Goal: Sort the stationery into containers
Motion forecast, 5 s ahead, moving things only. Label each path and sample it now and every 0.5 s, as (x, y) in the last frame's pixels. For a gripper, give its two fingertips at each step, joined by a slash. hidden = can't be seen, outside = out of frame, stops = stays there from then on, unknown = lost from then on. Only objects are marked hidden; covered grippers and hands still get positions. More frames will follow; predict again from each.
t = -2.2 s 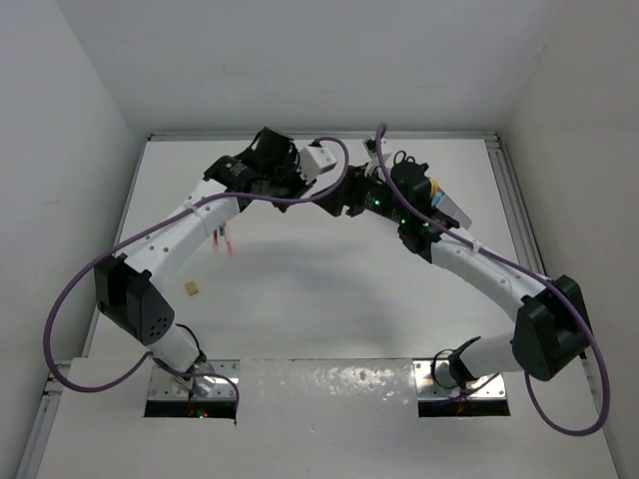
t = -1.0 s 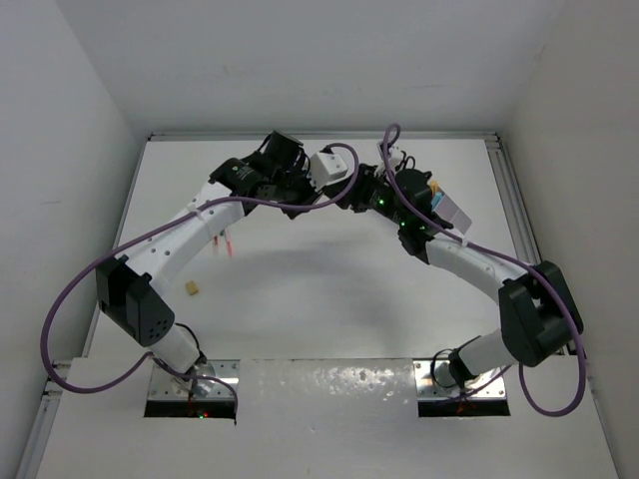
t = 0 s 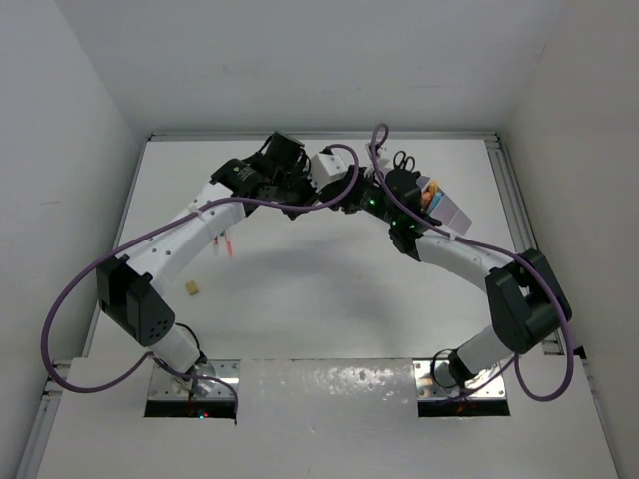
robot's left gripper: (306, 204)/(309, 209) (292, 187)/(313, 220) (210, 194)/(243, 212) (173, 228)/(208, 240) (156, 278)/(186, 288) (158, 295)/(185, 303) (178, 278)/(202, 286) (181, 282)/(202, 287) (183, 288)/(195, 291) (187, 291)/(194, 293) (205, 228)/(212, 232)
robot's right gripper: (313, 191)/(321, 191) (343, 190)/(344, 190) (467, 213)/(470, 214) (466, 214)/(469, 215) (455, 208)/(474, 217) (425, 184)/(447, 188) (408, 215)/(429, 217) (407, 217)/(429, 219) (407, 219)/(428, 222) (405, 221)/(426, 223) (391, 221)/(410, 221)

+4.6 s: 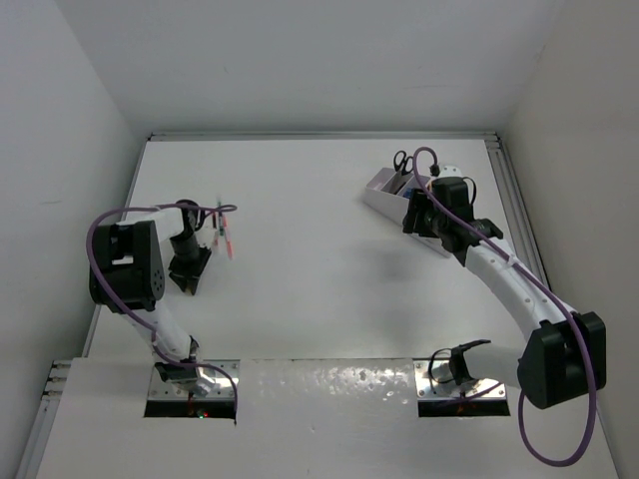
tan eraser: (189, 286) hidden hidden hidden hidden hidden hidden (395, 214) (467, 230) (465, 233) (457, 236)
robot's left gripper: (187, 291)/(194, 293) (228, 202)/(235, 207) (286, 205)/(290, 212) (296, 219)/(300, 226) (294, 219)/(298, 226) (292, 216)/(296, 224) (293, 215)/(297, 223) (265, 187)/(291, 217) (224, 206)/(257, 224) (205, 207)/(241, 220) (201, 221)/(235, 231)
robot's right gripper: (405, 221)/(426, 223) (376, 217)/(394, 216) (308, 201)/(320, 198) (298, 202)/(310, 200) (295, 204)/(300, 203) (295, 207)/(301, 207) (297, 211)/(298, 211) (413, 196)/(415, 196) (483, 227)/(485, 228) (471, 229)/(473, 230) (460, 226)/(462, 227)

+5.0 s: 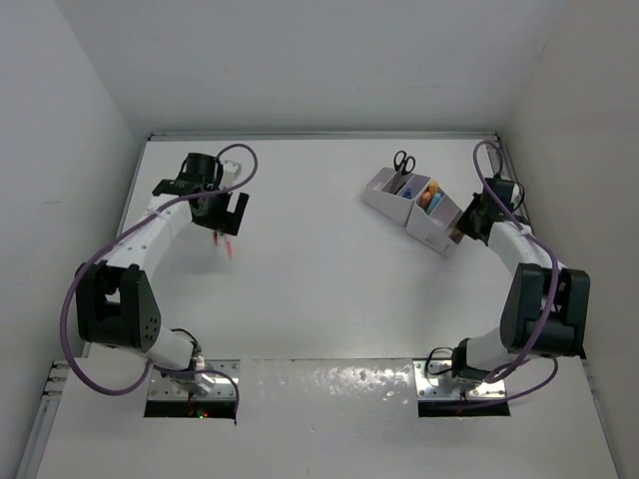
red pen: (215, 233) (215, 233) (214, 232) (221, 225) (274, 185) (304, 171) (314, 181) (338, 181) (447, 199) (450, 215) (447, 219)
green pen: (221, 218) hidden hidden (235, 217) (236, 217) (237, 217) (237, 217) (237, 217) hidden (237, 217) (237, 217)
orange-pink pen: (227, 237) (227, 237) (228, 237) (237, 238) (256, 239) (273, 240) (288, 241) (301, 244) (313, 247) (322, 249) (318, 249)
robot's left gripper: (201, 221)/(235, 231) (207, 232)/(222, 236) (207, 245)/(218, 248) (205, 238)/(207, 238) (219, 185)/(222, 185) (299, 193)/(301, 195) (308, 192)/(310, 194) (301, 175)/(323, 200) (305, 226)/(330, 245) (309, 227)/(334, 245) (312, 240)/(320, 246)
robot's right gripper: (460, 226)/(461, 227) (454, 214)/(470, 224) (459, 196)/(477, 205) (463, 193)/(482, 201) (401, 188)/(420, 189) (318, 163)/(336, 161) (315, 158)/(331, 160) (337, 164)/(339, 164) (458, 182)/(461, 183) (457, 204)/(459, 205) (443, 194)/(463, 204)

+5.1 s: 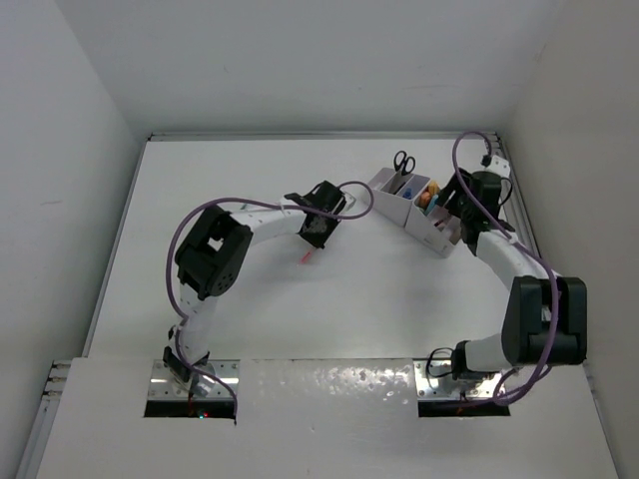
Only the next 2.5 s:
orange-pink pen: (318, 249) (330, 221) (373, 198) stops
robot's left gripper: (315, 244)/(317, 245) (335, 216)/(337, 218) (382, 192)/(384, 195) (386, 198)/(388, 201) stops
robot's right gripper: (442, 192)/(463, 202) (431, 178)/(456, 184) (407, 162)/(423, 166) (393, 170)/(409, 176) (396, 175)/(418, 184) (391, 186)/(401, 191)

